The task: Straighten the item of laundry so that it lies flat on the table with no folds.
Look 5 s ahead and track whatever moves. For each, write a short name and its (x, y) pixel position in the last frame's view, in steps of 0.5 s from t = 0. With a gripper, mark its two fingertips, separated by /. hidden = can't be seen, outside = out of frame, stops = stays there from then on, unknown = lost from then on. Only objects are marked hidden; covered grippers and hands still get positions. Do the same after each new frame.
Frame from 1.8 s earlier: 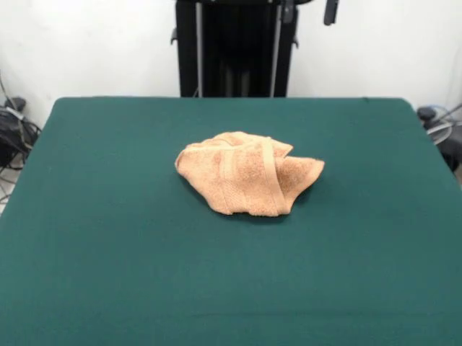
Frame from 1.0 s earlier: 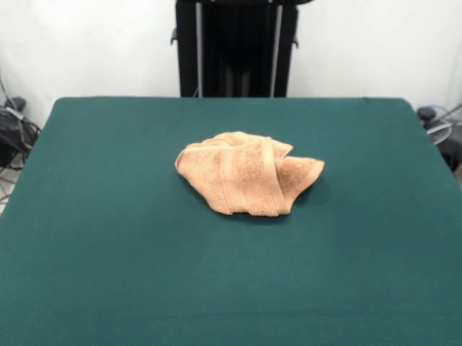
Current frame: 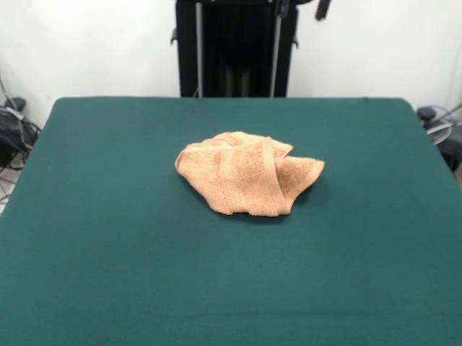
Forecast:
gripper: (315, 17)/(287, 16) (307, 77)/(280, 76) (292, 102)/(267, 101) (275, 111)/(251, 109) (269, 120)/(247, 119) (258, 127)/(236, 125) (262, 128)/(240, 127) (281, 141)/(260, 141) (286, 159)/(265, 158) (276, 164)/(255, 163) (276, 156)/(254, 154)

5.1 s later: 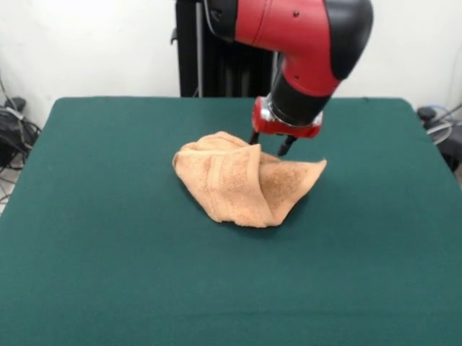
gripper: (276, 154)/(254, 152) (277, 148)/(254, 146) (277, 144)/(253, 141) (278, 137)/(253, 134) (276, 140)/(252, 137) (272, 149)/(248, 147) (269, 167)/(244, 164) (269, 173)/(244, 170) (272, 165)/(247, 162) (275, 164)/(248, 160) (267, 174)/(239, 170)

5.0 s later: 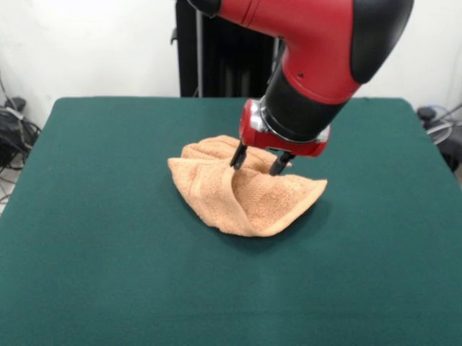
gripper: (266, 176)/(238, 172) (266, 184)/(238, 180) (266, 189)/(238, 185) (265, 193)/(236, 189) (257, 192)/(227, 188) (250, 189)/(221, 184) (250, 192)/(221, 186) (249, 200)/(220, 195) (249, 200)/(220, 196) (248, 200)/(220, 196) (246, 191)/(218, 187)

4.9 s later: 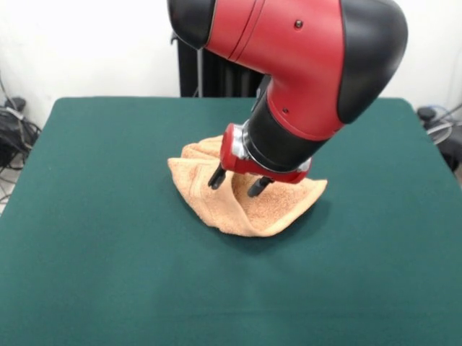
gripper: (246, 195)/(218, 190) (244, 180)/(217, 175) (241, 181)/(213, 175) (239, 179)/(212, 174) (239, 179)/(212, 174) (239, 179)/(212, 174) (239, 180)/(212, 175) (237, 184)/(210, 179) (237, 184)/(210, 179) (235, 185)/(209, 181) (233, 194)/(207, 190)

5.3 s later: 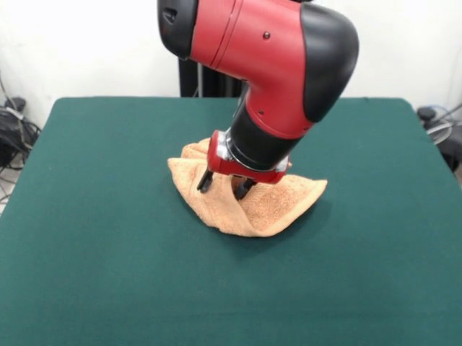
orange towel: (243, 187) (240, 186) (238, 186) (238, 186) (238, 187) (238, 187) (238, 187) (237, 186) stops
gripper: (232, 197)/(207, 193) (218, 195)/(193, 191) (208, 191)/(183, 186) (208, 191)/(183, 186) (207, 187)/(182, 181) (206, 185)/(181, 179) (205, 184)/(180, 178) (204, 181)/(179, 176) (187, 175)/(187, 175) (184, 175)/(184, 175) (182, 177)/(182, 177)

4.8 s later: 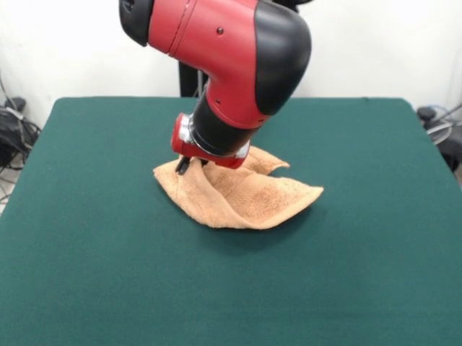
orange towel: (235, 185) (232, 185) (232, 186) (231, 189) (230, 192) (227, 195) (224, 196) (221, 197) (215, 205) (205, 229) (204, 241)
gripper: (185, 176)/(185, 176) (177, 179)/(177, 179) (176, 179)/(176, 179) (182, 184)/(182, 184) (182, 198)/(182, 198) (182, 213)/(182, 213) (182, 220)/(182, 220) (179, 222)/(179, 222) (168, 234)/(168, 234) (160, 275)/(160, 275) (182, 285)/(182, 285)

